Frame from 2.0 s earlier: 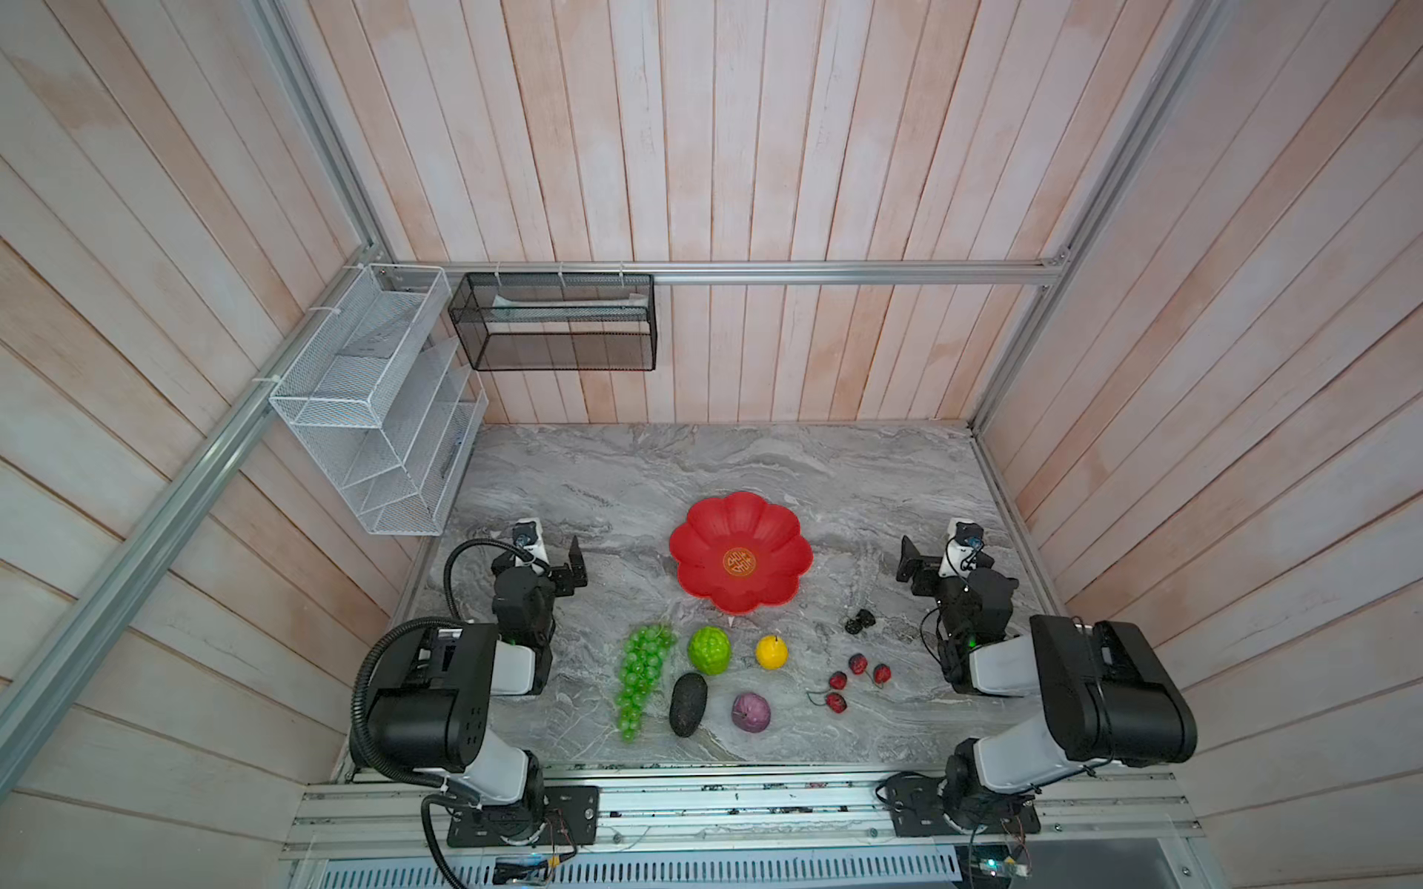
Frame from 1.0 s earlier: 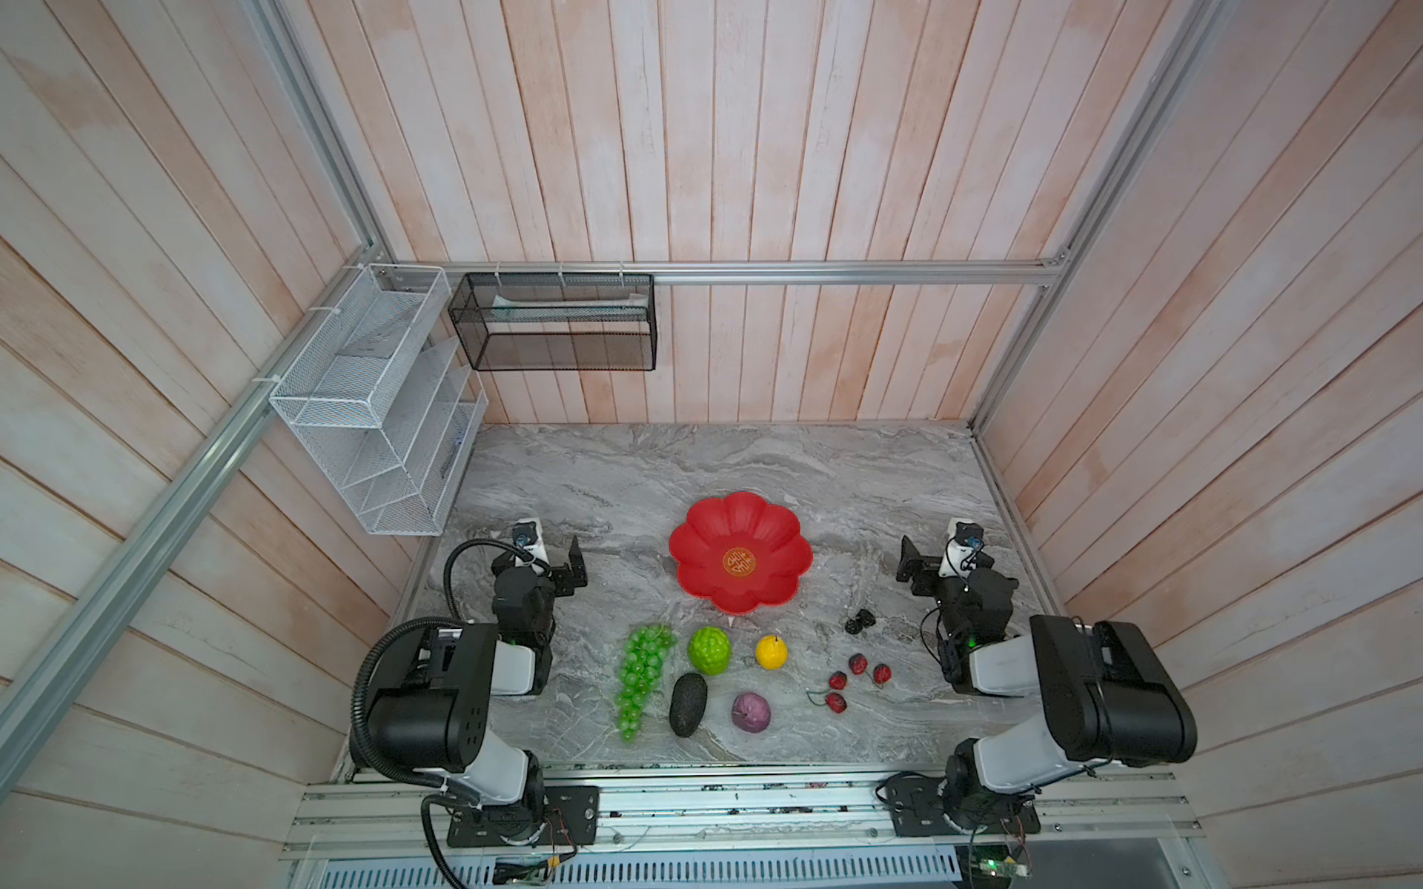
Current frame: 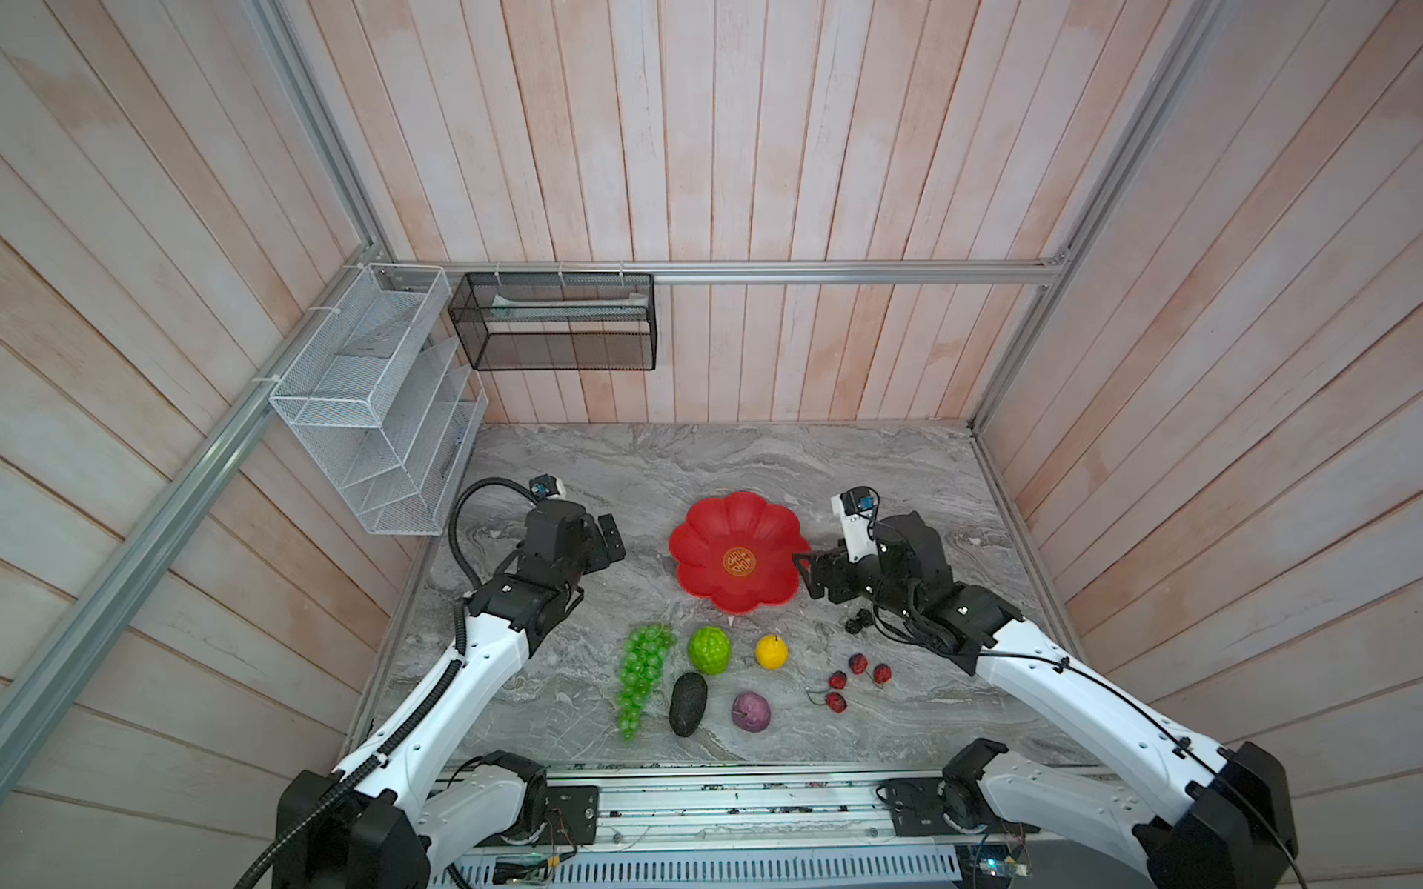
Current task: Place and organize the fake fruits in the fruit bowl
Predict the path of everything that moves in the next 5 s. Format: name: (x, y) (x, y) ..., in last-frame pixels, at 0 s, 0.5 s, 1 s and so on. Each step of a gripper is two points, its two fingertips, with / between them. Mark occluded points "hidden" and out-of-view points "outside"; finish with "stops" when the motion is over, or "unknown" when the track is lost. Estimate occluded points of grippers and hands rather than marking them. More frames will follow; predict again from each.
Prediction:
yellow lemon: (772, 651) (772, 651) hidden hidden (759, 601) (740, 536) hidden hidden hidden (743, 533) (743, 533)
robot's left gripper: (555, 541)/(610, 524) (571, 517)/(626, 503) (573, 521)/(628, 505) (573, 521)/(627, 505) (570, 520)/(625, 504) (566, 524)/(623, 510) (566, 528)/(623, 515) (574, 526)/(628, 513) (582, 527)/(636, 513) (648, 578)/(701, 576) (688, 631)/(741, 646)
robot's right gripper: (795, 556)/(837, 544) (760, 639)/(796, 618) (753, 659)/(785, 637) (757, 660)/(777, 644) (743, 600)/(761, 586) (726, 549)/(744, 538) (722, 538)/(742, 526) (725, 541)/(747, 528) (725, 541)/(754, 524) (737, 503)/(772, 485) (774, 526)/(813, 513)

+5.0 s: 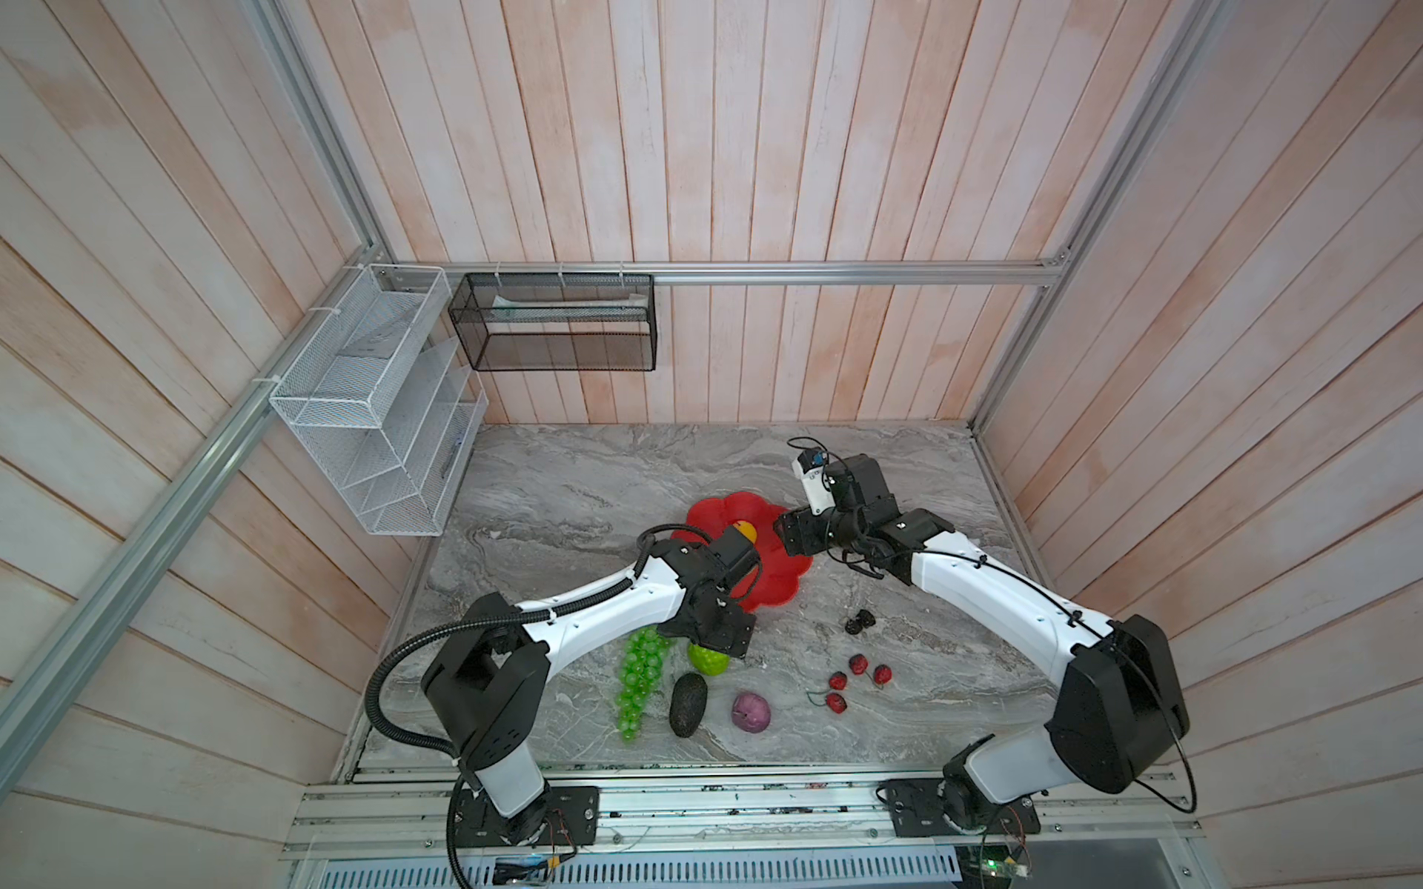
round bumpy green fruit: (709, 649) (709, 649) (711, 649) (716, 598) (707, 540) (711, 533) (717, 538) stops
robot's left gripper: (687, 632)/(740, 648) (686, 642)/(732, 659) (694, 645)/(730, 659) (699, 591)/(737, 599) (691, 540)/(727, 541) (694, 534)/(728, 532) (699, 541)/(733, 538) (699, 543)/(745, 540) (698, 527)/(748, 524) (666, 549)/(718, 548) (630, 552)/(683, 542)
robot's right gripper: (774, 526)/(813, 513) (786, 512)/(825, 502) (786, 511)/(824, 502) (783, 509)/(819, 501) (780, 511)/(816, 503) (791, 513)/(827, 504) (792, 517)/(828, 507) (792, 522)/(828, 512) (791, 525)/(826, 516) (757, 575)/(787, 559) (732, 704)/(759, 674)

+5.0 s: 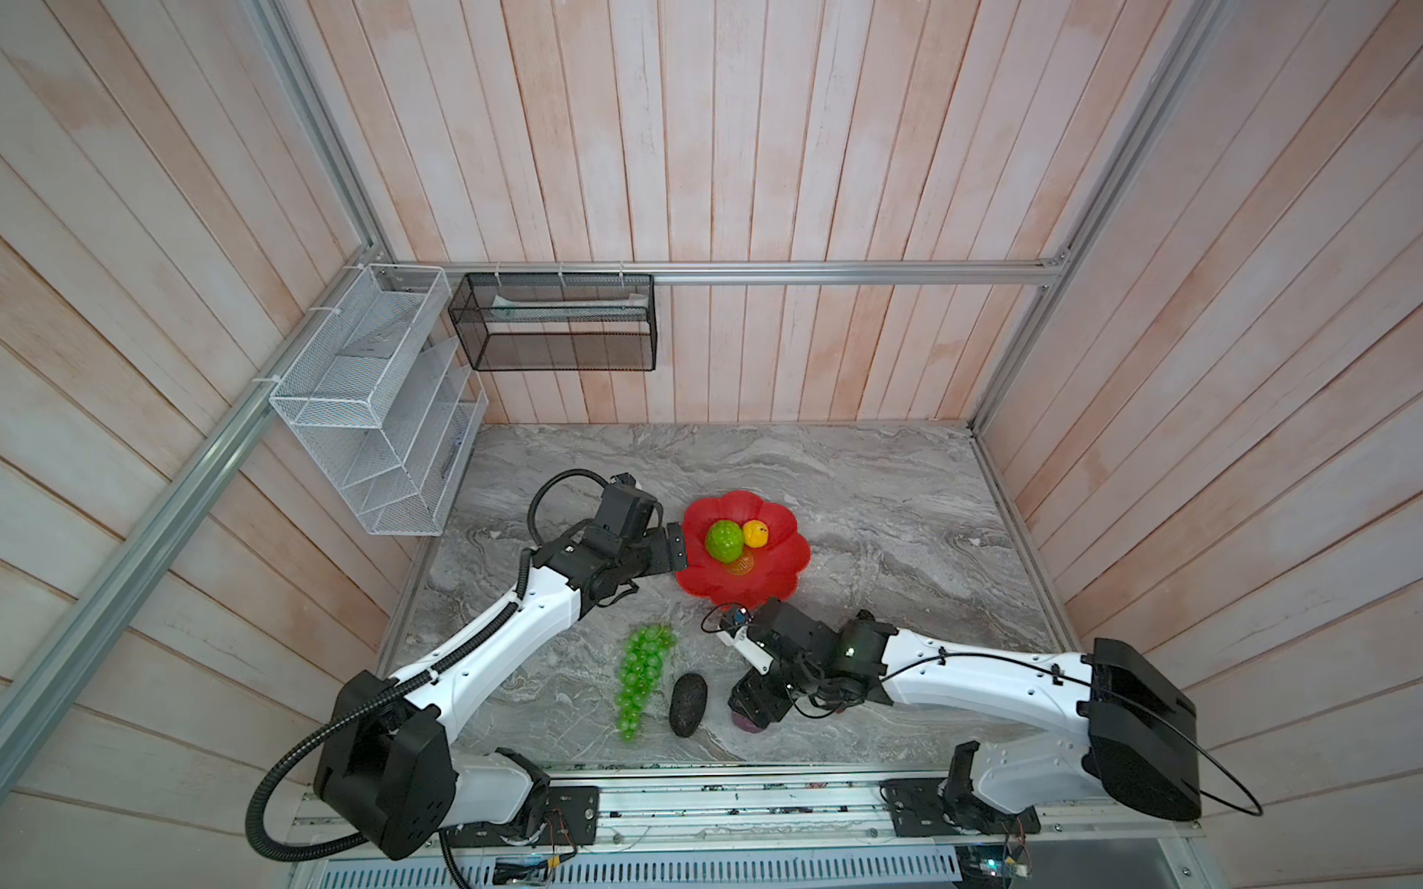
robot's left gripper: (630, 552)/(683, 542) (624, 550)/(677, 539) (626, 552)/(679, 541) (627, 553)/(680, 541) (627, 553)/(680, 541) (626, 552)/(679, 540) (610, 544)/(663, 530) (601, 535)/(654, 520) (599, 536)/(652, 522) (600, 534)/(653, 519) (610, 537)/(663, 523)
robot's right gripper: (732, 704)/(759, 673) (734, 725)/(760, 693) (733, 717)/(761, 684) (733, 715)/(759, 683) (732, 711)/(751, 689) (735, 713)/(752, 692) (738, 609)/(758, 594) (741, 575)/(761, 563) (743, 568)/(762, 557) (740, 573)/(761, 561) (737, 568)/(767, 551)

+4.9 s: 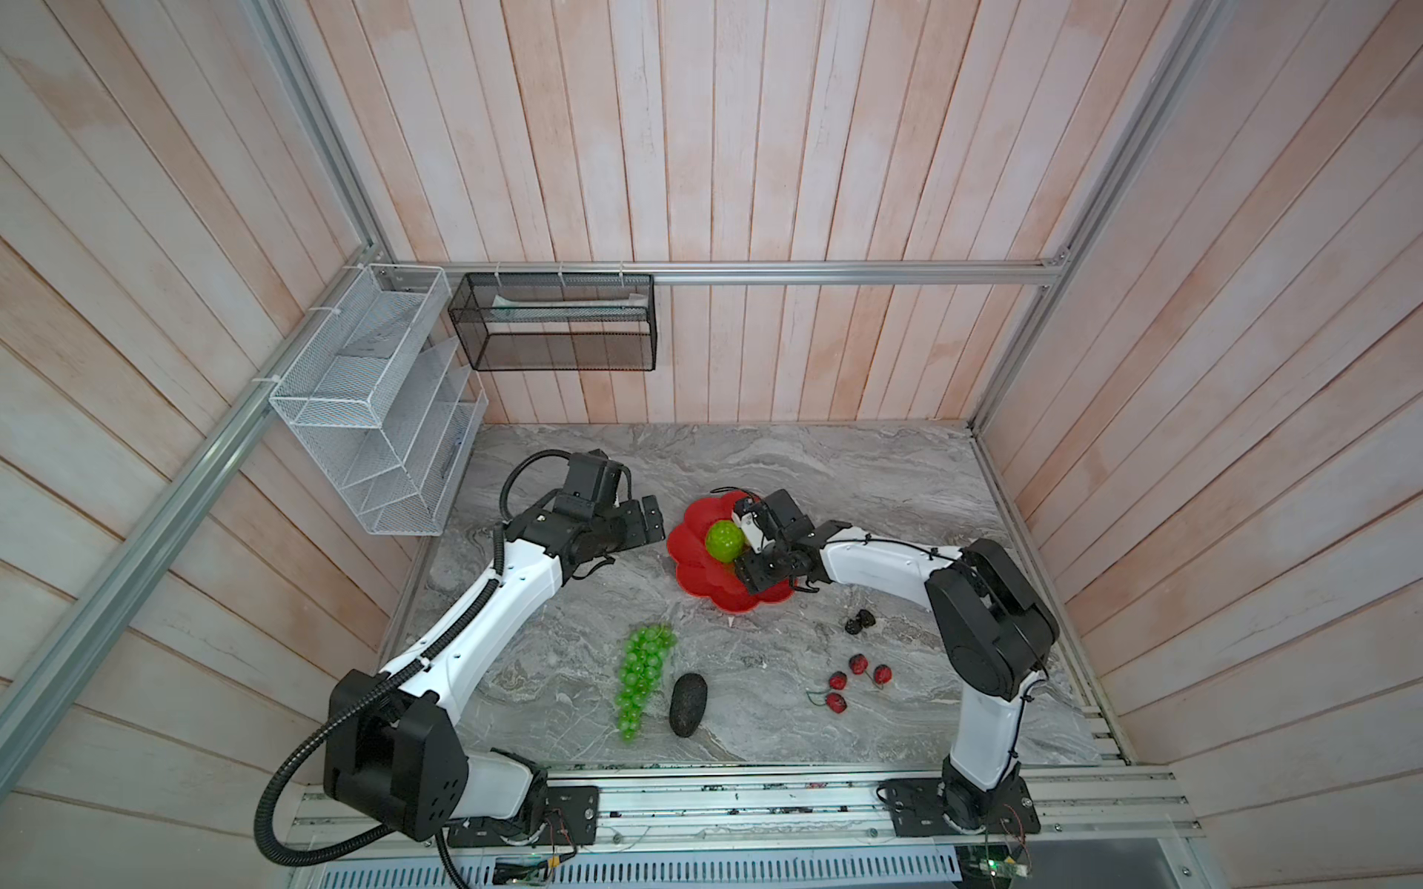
dark avocado: (689, 705) (689, 705) (689, 705) (690, 705) (692, 702) (697, 671) (712, 603) (722, 577) stops
robot's left gripper: (607, 534)/(660, 519) (641, 584)/(695, 579) (678, 683)/(730, 694) (669, 708)/(717, 719) (681, 707)/(709, 713) (686, 666)/(715, 666) (709, 571)/(733, 562) (722, 583)/(740, 566) (720, 587)/(737, 568) (721, 587)/(745, 558) (713, 581)/(742, 555)
robot's right gripper: (737, 573)/(766, 557) (736, 551)/(768, 532) (753, 556)/(787, 541) (761, 551)/(796, 538) (764, 555)/(798, 542) (766, 553)/(799, 540) (772, 536)/(806, 524) (773, 544)/(806, 533) (780, 551)/(812, 540) stops

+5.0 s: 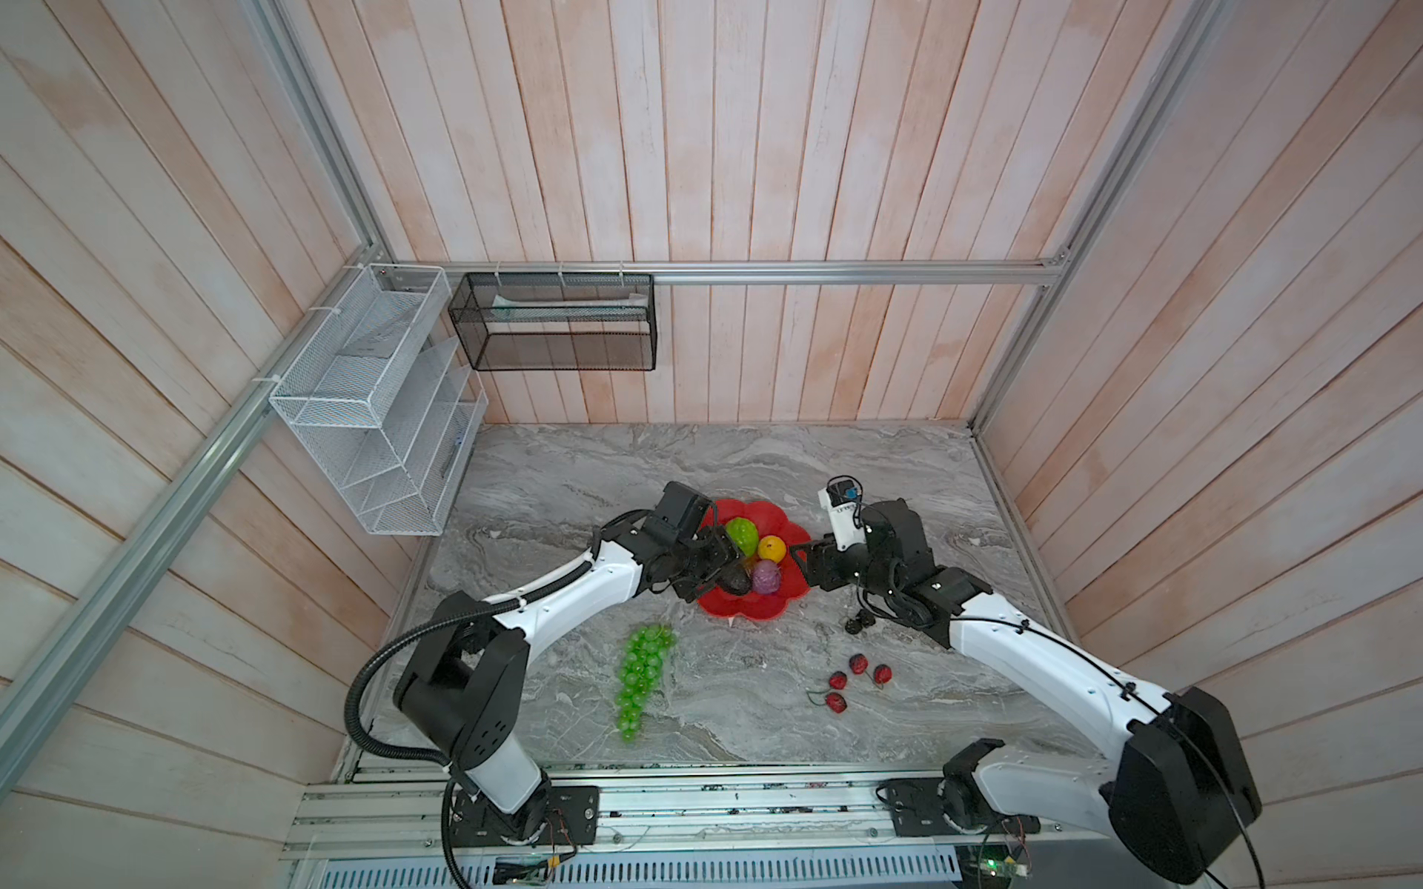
green grape bunch: (643, 676) (643, 676) (643, 676) (643, 676) (642, 676) (640, 676) (642, 672) (651, 653) (706, 580) (746, 557) (751, 577)
robot's left gripper: (713, 581)/(742, 555) (675, 583)/(712, 574) (647, 593)/(680, 593) (657, 606)/(685, 610) (656, 623)/(676, 628) (655, 625)/(667, 629) (657, 626)/(657, 626) (653, 618)/(654, 619) (698, 545)/(699, 545) (748, 531)/(748, 531) (752, 552)/(753, 552)
robot's right gripper: (791, 549)/(822, 540) (819, 582)/(844, 580) (809, 593)/(834, 592) (797, 590)/(821, 588) (793, 588)/(817, 586) (791, 587)/(815, 585) (790, 588)/(814, 585) (788, 578)/(811, 574) (783, 541)/(807, 536) (795, 522)/(819, 518) (800, 519)/(825, 513)

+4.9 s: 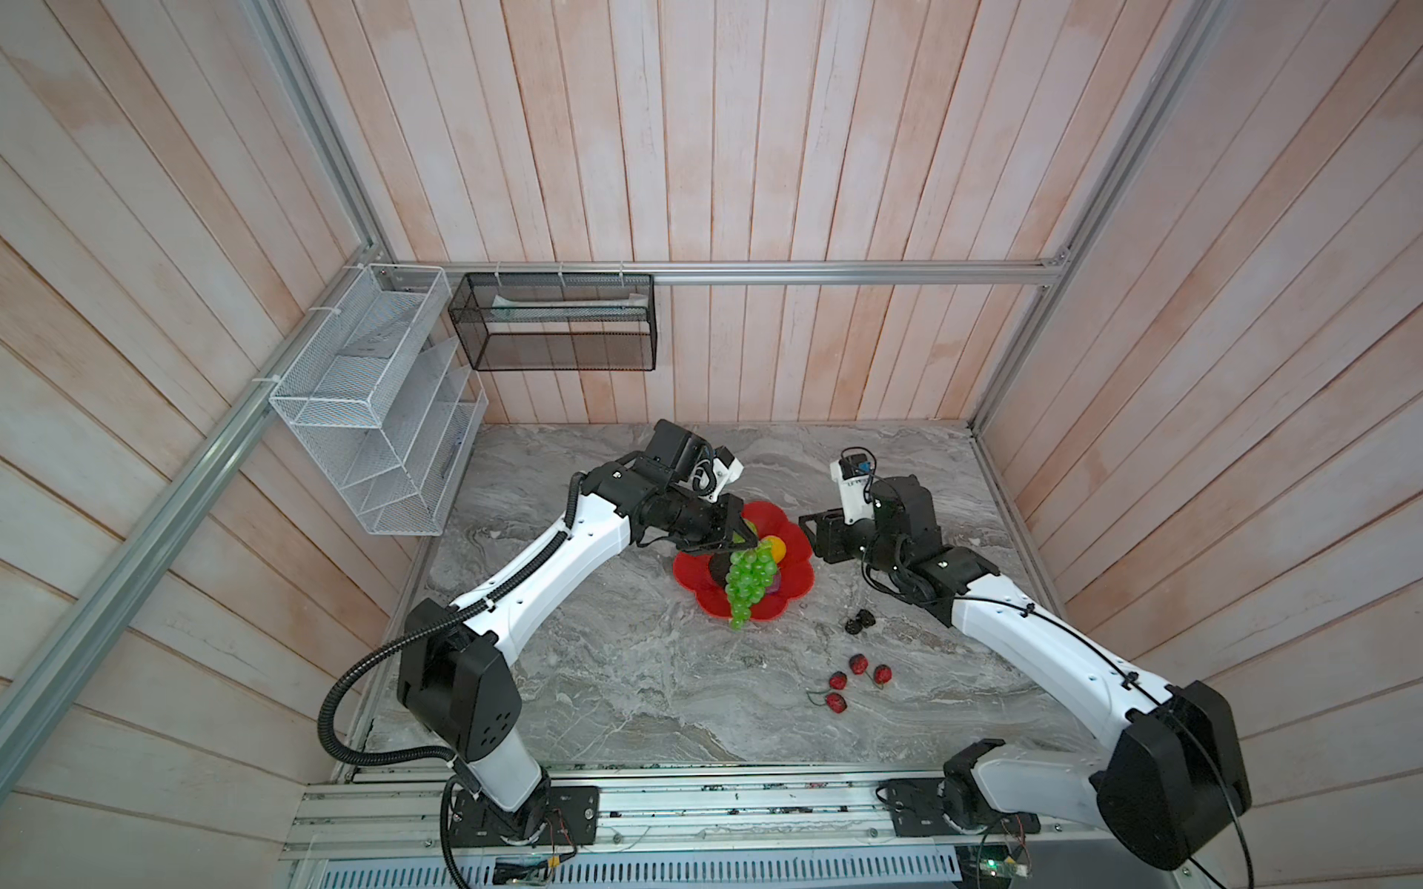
green grape bunch: (749, 580) (758, 566) (760, 568) (751, 581) (729, 585) (719, 579) stops
robot's left gripper: (755, 543)/(756, 543) (762, 546)/(762, 546) (768, 533)/(769, 533) (755, 550)/(756, 550) (724, 560)/(724, 560) (705, 552)/(706, 552) (701, 535)/(701, 534) (697, 526)/(698, 526) (707, 502)/(709, 501) (675, 525)/(686, 520) (676, 543)/(683, 540)
robot's right gripper: (800, 520)/(825, 515) (799, 520)/(824, 514) (799, 519)/(825, 514) (797, 521)/(822, 515) (784, 529)/(807, 523) (750, 565)/(769, 557) (740, 591)/(757, 583) (732, 598)/(749, 590) (734, 580)/(752, 570) (742, 571)/(760, 562) (750, 563)/(769, 555)

